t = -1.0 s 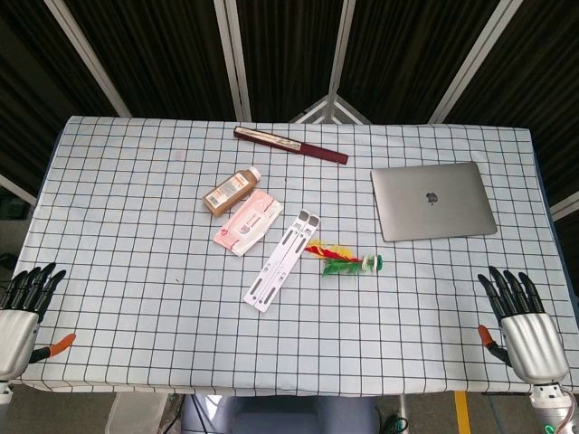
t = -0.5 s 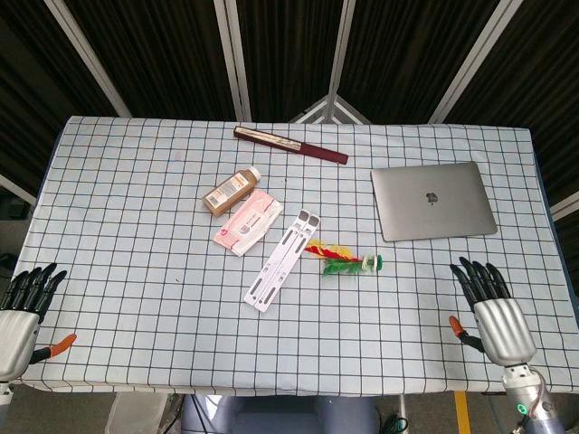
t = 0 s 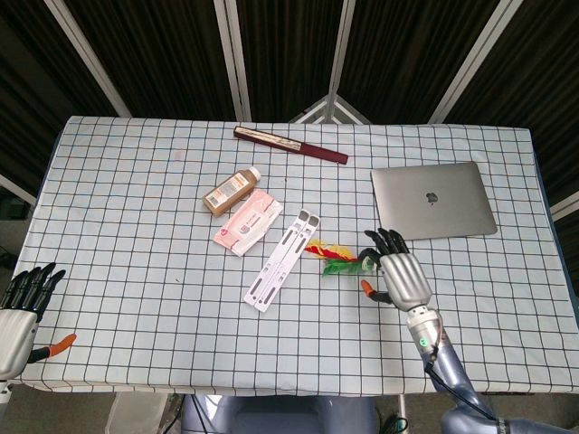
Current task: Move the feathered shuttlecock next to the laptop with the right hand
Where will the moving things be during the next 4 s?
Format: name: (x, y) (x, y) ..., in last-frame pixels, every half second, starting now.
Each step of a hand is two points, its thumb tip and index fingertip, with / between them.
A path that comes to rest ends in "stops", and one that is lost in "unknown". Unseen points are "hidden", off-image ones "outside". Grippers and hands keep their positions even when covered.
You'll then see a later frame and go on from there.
colorful feathered shuttlecock: (345, 259) (345, 259) (341, 264) (332, 275) (330, 231) (379, 248) (400, 253) (404, 257) (409, 256)
right robot hand: (364, 281)/(359, 259) (324, 261)/(321, 245) (316, 251)/(314, 242) (313, 247)/(314, 242) (346, 231)/(345, 228) (394, 227)/(396, 222) (412, 241)/(412, 238) (418, 247)/(417, 244) (421, 253)/(418, 235)

